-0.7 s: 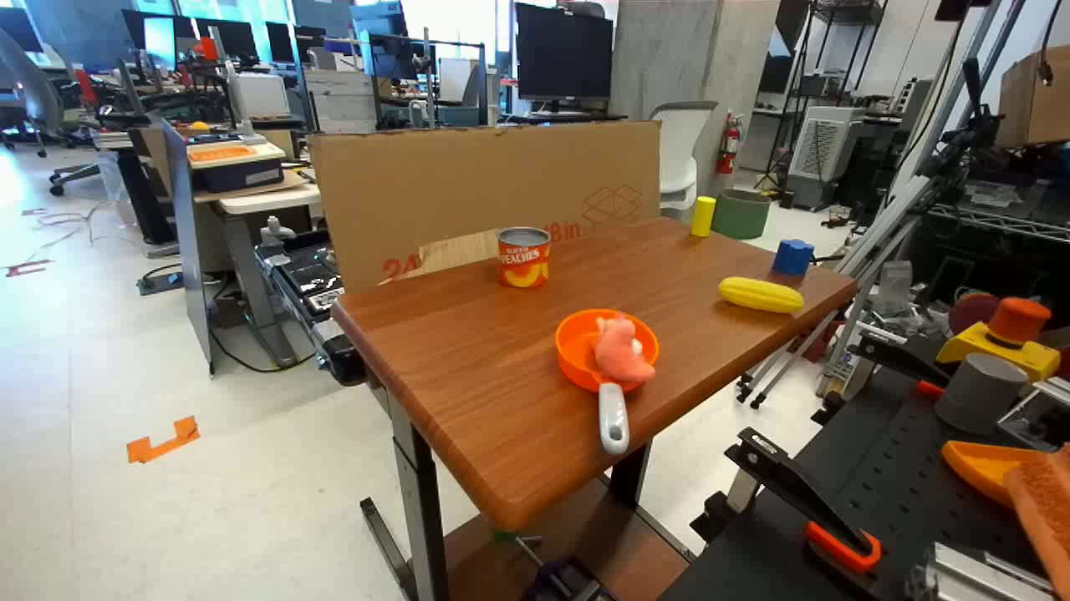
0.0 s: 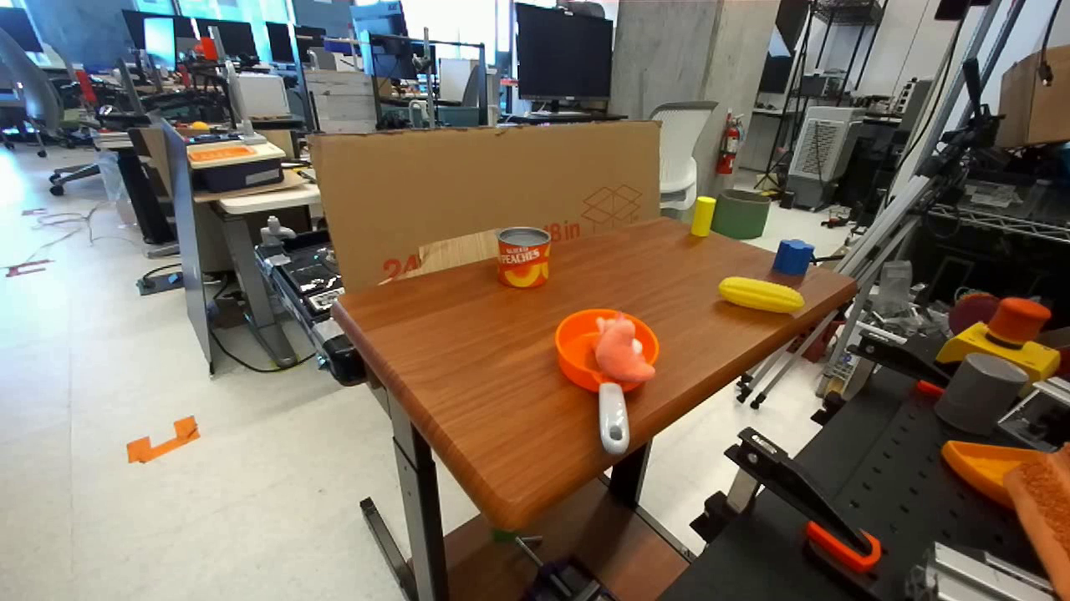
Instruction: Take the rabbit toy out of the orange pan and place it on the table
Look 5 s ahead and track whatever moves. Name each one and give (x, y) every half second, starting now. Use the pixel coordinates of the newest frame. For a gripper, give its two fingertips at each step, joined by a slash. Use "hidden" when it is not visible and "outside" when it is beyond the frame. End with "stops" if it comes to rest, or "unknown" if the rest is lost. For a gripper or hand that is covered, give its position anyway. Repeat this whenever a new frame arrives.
pink rabbit toy: (622, 352) (622, 352) (622, 352) (622, 352) (622, 352) (622, 352) (617, 356) (606, 351) (625, 261) (645, 172) (656, 167)
orange pan with grey handle: (607, 362) (607, 362) (607, 362) (607, 362) (607, 362) (607, 362) (605, 365) (599, 372) (593, 372) stops
gripper: (978, 5)/(951, 19) (955, 18)/(929, 31) (804, 156)/(784, 163) (746, 286)/(733, 313) (723, 305)/(717, 339) (665, 312)/(647, 352) (630, 345)/(605, 385) (614, 370)/(606, 385) (616, 348)/(611, 354) (661, 196)/(652, 199) (684, 97)/(677, 95)

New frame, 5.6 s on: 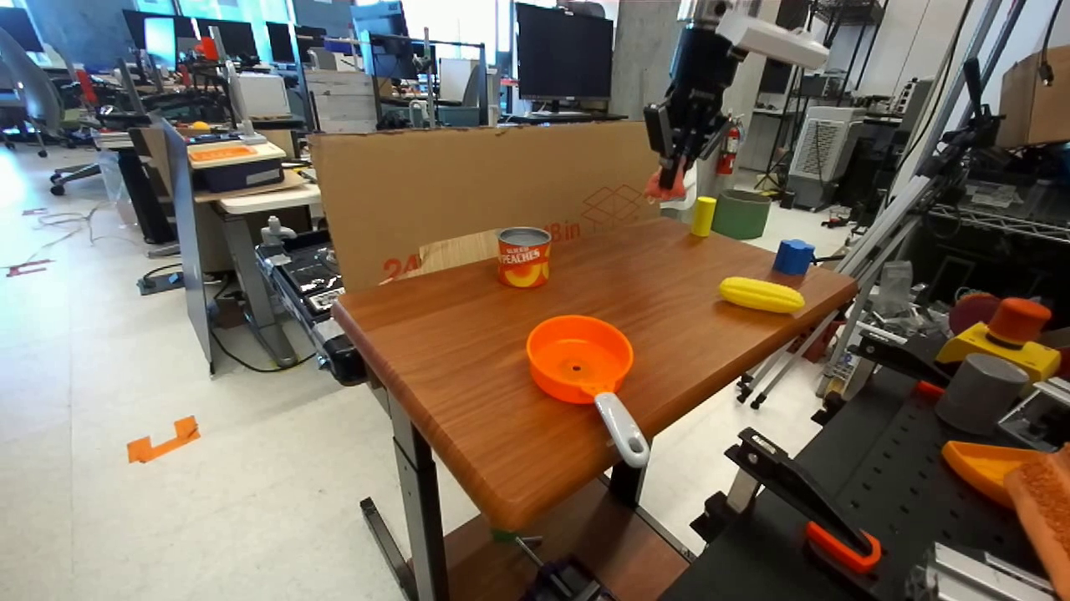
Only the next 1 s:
pink rabbit toy: (667, 187) (661, 229) (629, 237)
gripper: (673, 189)/(666, 189) (671, 231)/(663, 232) (667, 217)/(634, 223)

